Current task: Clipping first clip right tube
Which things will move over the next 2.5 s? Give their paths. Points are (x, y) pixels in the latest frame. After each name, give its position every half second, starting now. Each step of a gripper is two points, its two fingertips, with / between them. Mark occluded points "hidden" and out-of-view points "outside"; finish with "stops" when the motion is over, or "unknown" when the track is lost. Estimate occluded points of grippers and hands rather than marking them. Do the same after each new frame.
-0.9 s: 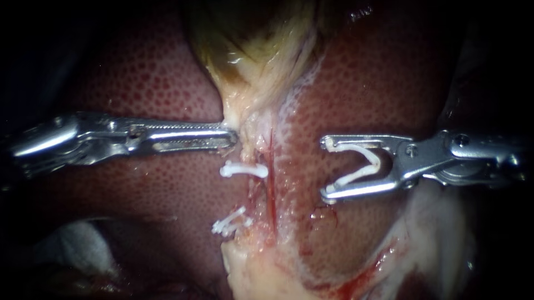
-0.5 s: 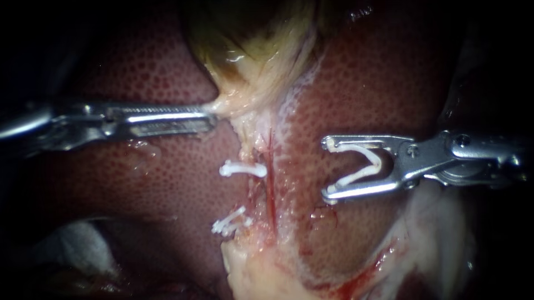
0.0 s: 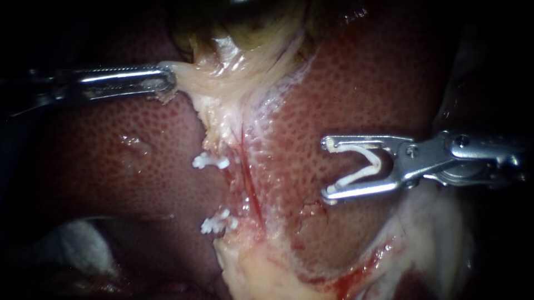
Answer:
white surgical clip: (356, 167) (323, 179) (282, 207) (268, 219) (259, 221) (259, 215)
right gripper: (322, 142)/(323, 197) (294, 157)/(292, 208) (259, 189)/(253, 229) (245, 202)/(240, 240) (235, 209)/(232, 242) (236, 215)/(236, 225)

